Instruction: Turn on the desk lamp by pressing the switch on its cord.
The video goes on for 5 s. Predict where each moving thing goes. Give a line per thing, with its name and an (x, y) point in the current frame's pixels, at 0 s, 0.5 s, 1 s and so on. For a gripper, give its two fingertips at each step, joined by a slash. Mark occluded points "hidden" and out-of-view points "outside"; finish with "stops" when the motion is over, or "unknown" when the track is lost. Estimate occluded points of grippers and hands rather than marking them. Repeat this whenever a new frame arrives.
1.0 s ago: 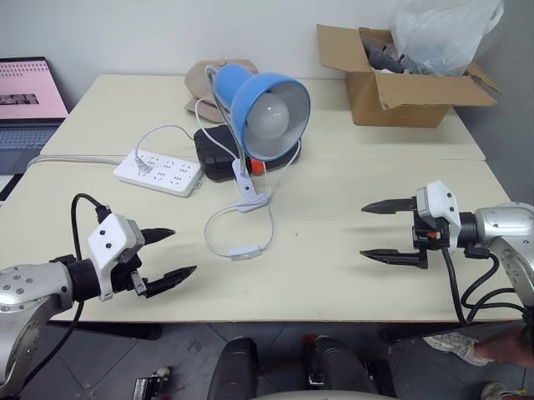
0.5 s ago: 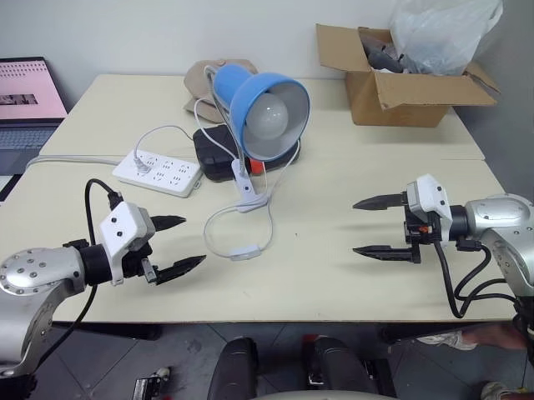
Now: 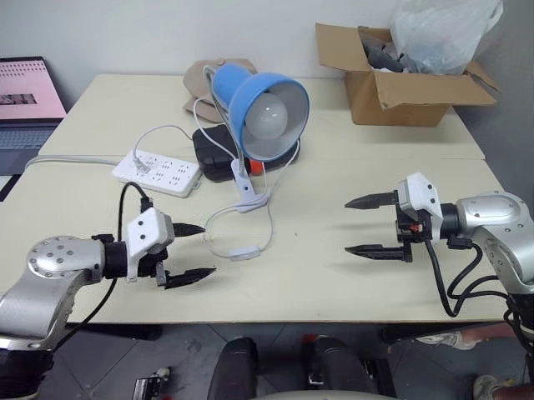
white inline cord switch: (244, 252) (244, 252) (244, 252) (250, 249) (263, 243) (270, 239) (272, 241) (272, 245) (272, 243) (275, 242) (281, 233)
left gripper: (205, 230)/(216, 268) (219, 237)/(227, 266) (233, 244)/(237, 263) (243, 246)/(246, 257) (256, 239)/(259, 251) (264, 235)/(267, 247) (265, 237)/(268, 248) (267, 240)/(268, 252) (267, 239)/(268, 251) (270, 237)/(271, 248) (275, 227)/(277, 239)
right gripper: (345, 206)/(345, 248) (342, 212)/(340, 255) (339, 219)/(335, 262) (325, 221)/(320, 263) (294, 220)/(289, 261) (275, 221)/(270, 261) (272, 227)/(269, 254) (273, 240)/(272, 252) (270, 233)/(270, 256) (286, 220)/(285, 262) (334, 214)/(325, 254)

